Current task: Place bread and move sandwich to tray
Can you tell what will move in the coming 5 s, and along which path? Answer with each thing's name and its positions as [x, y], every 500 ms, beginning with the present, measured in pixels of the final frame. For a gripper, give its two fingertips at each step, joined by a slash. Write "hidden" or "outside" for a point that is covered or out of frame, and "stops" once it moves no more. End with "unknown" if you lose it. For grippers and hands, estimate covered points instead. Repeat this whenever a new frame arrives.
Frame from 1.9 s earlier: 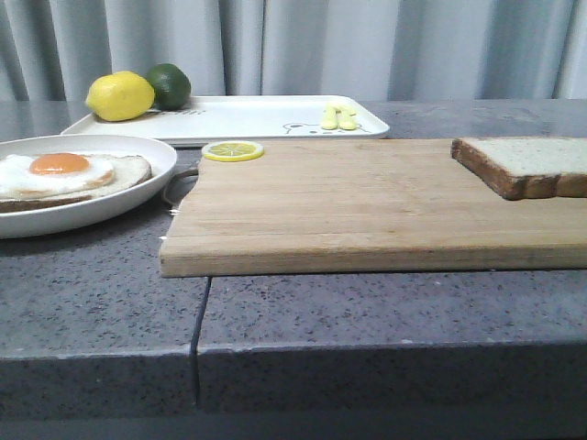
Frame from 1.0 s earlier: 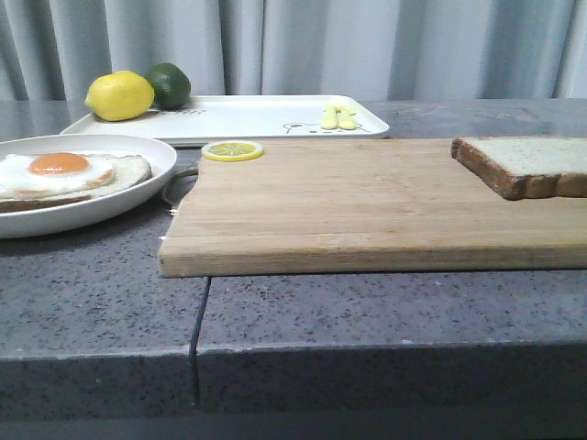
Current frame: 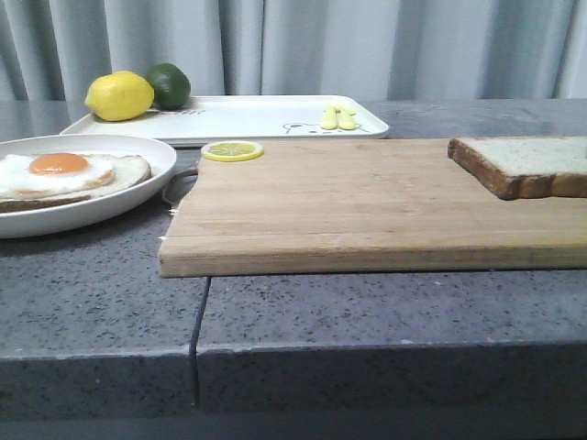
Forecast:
plain bread slice: [532, 167] [546, 113] [455, 82] [293, 67] [131, 52] [85, 80] [67, 119] [54, 151] [58, 152] [59, 157] [63, 160]
robot's right gripper: outside outside outside outside outside/[200, 13] [82, 56]/[96, 72] [79, 100]/[93, 114] [96, 140]/[110, 154] [103, 133]/[135, 165] [136, 54]/[170, 88] outside

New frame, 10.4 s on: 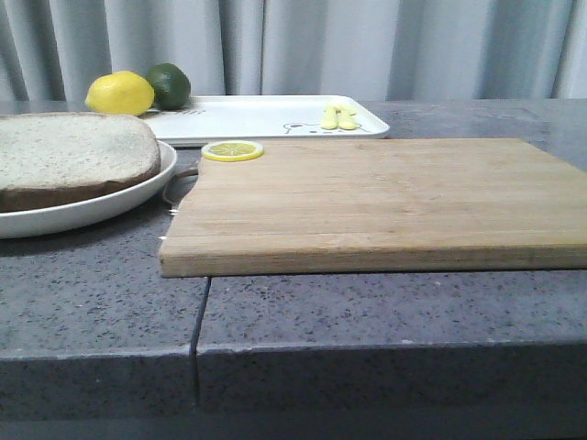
plain bread slice: [64, 161] [64, 161] [64, 161] [64, 161] [64, 161] [66, 160] [78, 147] [94, 128] hidden [198, 11] [219, 41]
round white plate: [57, 185] [57, 185] [57, 185] [57, 185] [57, 185] [59, 184] [69, 173] [95, 119] [127, 25] [189, 24] [209, 58]
robot's left gripper: outside outside outside outside outside outside outside outside [33, 11]/[35, 10] [139, 42]/[140, 41] [160, 82]/[161, 81]

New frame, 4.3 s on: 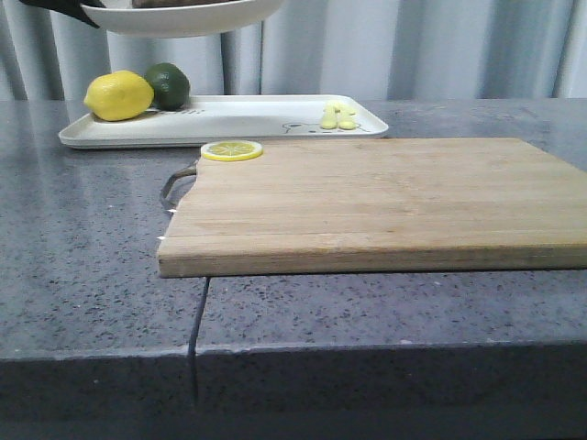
plain bread slice: [190, 0] [211, 29] [233, 59] [244, 80] [244, 91] [245, 93] stops
round white plate: [182, 11] [202, 45] [221, 79] [233, 102] [232, 111] stops
robot's left gripper: [114, 18]/[115, 17] [154, 70]/[155, 69] [173, 88]/[174, 87] [180, 120]/[181, 119] [179, 119]/[180, 118] [180, 120]/[181, 119] [180, 120]/[182, 119] [173, 122]/[188, 106] [167, 117]/[183, 100] [137, 61]/[153, 42] outside

